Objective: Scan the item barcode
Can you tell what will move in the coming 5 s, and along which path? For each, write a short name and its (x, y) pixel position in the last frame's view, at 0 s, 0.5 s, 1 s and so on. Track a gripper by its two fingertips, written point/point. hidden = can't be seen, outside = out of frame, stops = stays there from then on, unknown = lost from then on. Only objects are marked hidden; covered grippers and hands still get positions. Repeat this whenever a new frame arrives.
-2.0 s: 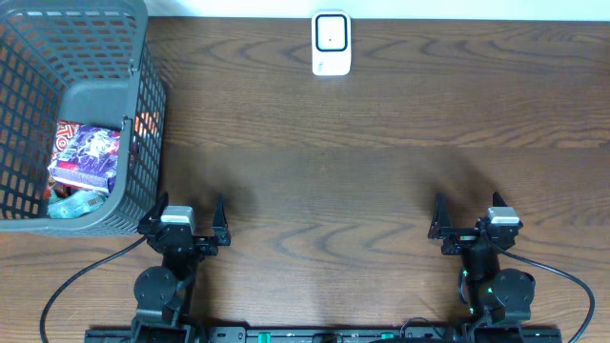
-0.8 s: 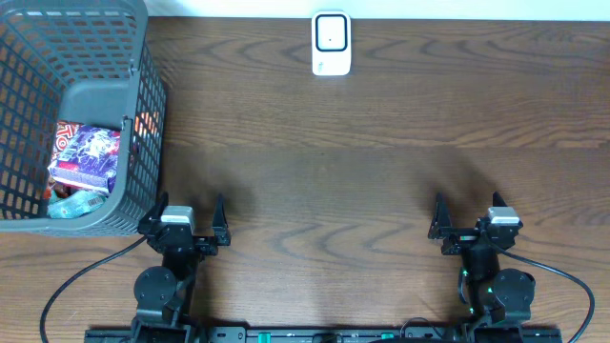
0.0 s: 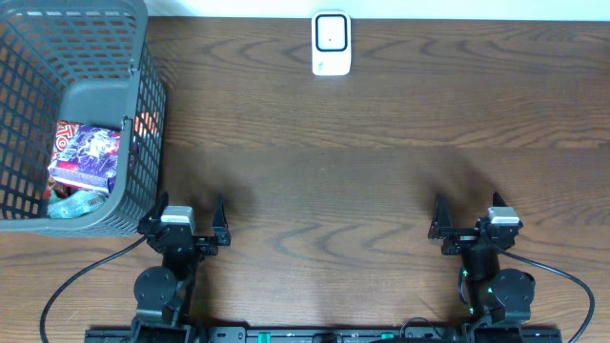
left gripper: (165, 193)/(220, 194) (165, 193)/(220, 194) (165, 193)/(220, 194) (165, 193)/(220, 194) (165, 193)/(220, 194) (190, 192)/(238, 200) (207, 185)/(252, 213) (158, 167)/(227, 198) (106, 64)/(137, 103) (53, 83)/(73, 107) (79, 129)/(75, 161)

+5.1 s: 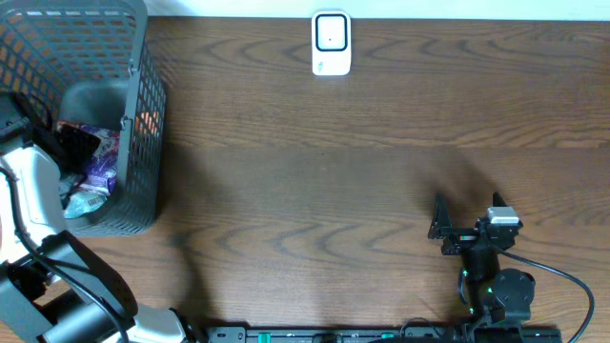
purple and red square packet: (87, 157) (87, 159) (137, 129) (220, 79) (295, 89) (365, 138) (364, 144) stops
teal wrapped packet: (76, 200) (76, 200) (76, 200) (76, 200) (76, 200) (76, 200) (76, 200) hidden (76, 200) (78, 200) (58, 156)
red Top candy bar: (63, 159) (63, 159) (63, 159) (63, 159) (63, 159) (63, 159) (63, 159) hidden (63, 159) (65, 154) (73, 142)
left gripper: (88, 138)/(78, 173) (92, 152)/(82, 177) (133, 132)/(126, 154) (199, 89)/(196, 112) (273, 96)/(272, 116) (353, 136)/(352, 151) (332, 107)/(328, 131) (129, 59)/(138, 93) (65, 138)/(55, 173) (89, 173)/(78, 197) (66, 147)/(66, 158)

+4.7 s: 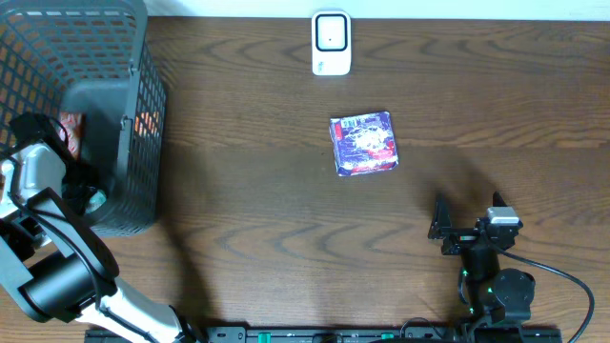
teal wrapped packet: (79, 199) (45, 127) (142, 96) (306, 130) (312, 150) stops
red Top candy bar: (68, 149) (77, 137) (83, 131) (83, 131) (83, 131) (83, 131) (83, 131) (84, 131) (85, 131) (34, 74) (68, 45)
left gripper: (90, 185)/(82, 196) (50, 122)/(55, 132) (145, 97)/(149, 110) (311, 128)/(307, 144) (318, 131)/(319, 151) (167, 70)/(186, 101) (69, 69)/(90, 98) (75, 108)/(95, 122) (86, 133)/(99, 131) (43, 91)/(56, 95) (80, 74)/(91, 84)

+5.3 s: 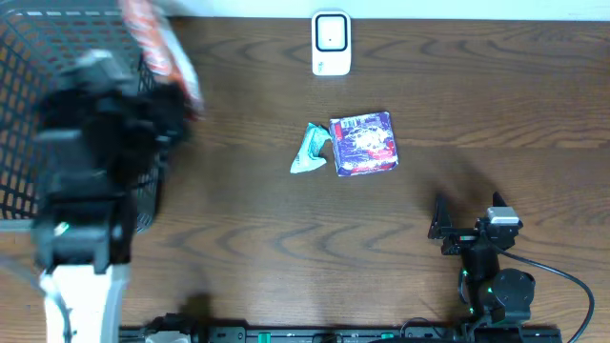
red Top candy bar: (164, 53) (276, 111) (284, 152) stops
small orange packet: hidden (145, 124) (145, 124) hidden (145, 124) (145, 124) (144, 124) (143, 124) hidden (91, 131) (81, 127)
left gripper: (175, 88)/(181, 101) (274, 126)/(288, 130) (275, 132)/(286, 141) (205, 46)/(216, 82) (32, 40)/(62, 72) (99, 80)/(114, 109) (130, 107)/(133, 134) (129, 114)/(131, 129) (100, 107)/(103, 123) (24, 76)/(36, 97) (49, 50)/(76, 79)

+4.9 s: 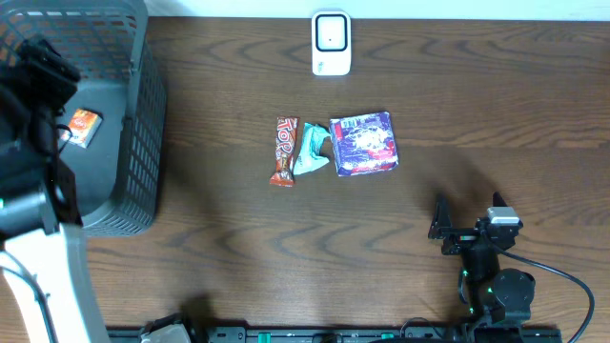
small orange packet: (81, 127) hidden hidden hidden hidden hidden (207, 45) hidden (258, 153) stops
left gripper: (46, 46)/(74, 74) (62, 66)/(81, 96) (78, 86)/(88, 118) (93, 107)/(95, 139) (84, 114)/(86, 139) (10, 34)/(29, 55) (210, 48)/(213, 78) (257, 122)/(276, 128) (248, 144)/(275, 148) (243, 142)/(268, 158) (236, 139)/(244, 185)

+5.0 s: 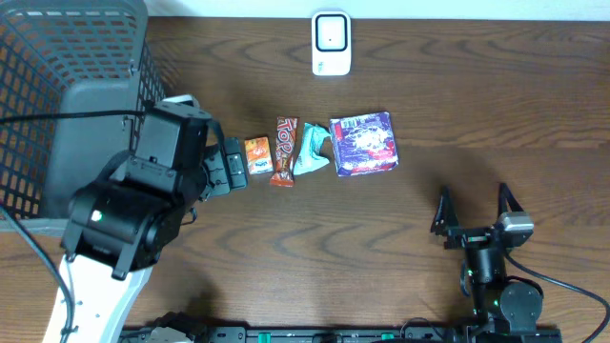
purple and red square packet: (364, 144) (364, 144) (364, 144) (364, 144) (364, 144) (450, 101) (412, 115) (374, 135) (366, 139) (366, 142) (368, 57)
right gripper: (444, 188)/(503, 184) (447, 212)/(499, 178) (419, 145)/(429, 154) (384, 131)/(393, 137) (376, 152)/(381, 152) (440, 103)/(446, 107) (386, 154)/(392, 145) (362, 101)/(371, 107) (390, 121)/(397, 127) (379, 148)/(385, 150) (376, 73)/(381, 77)

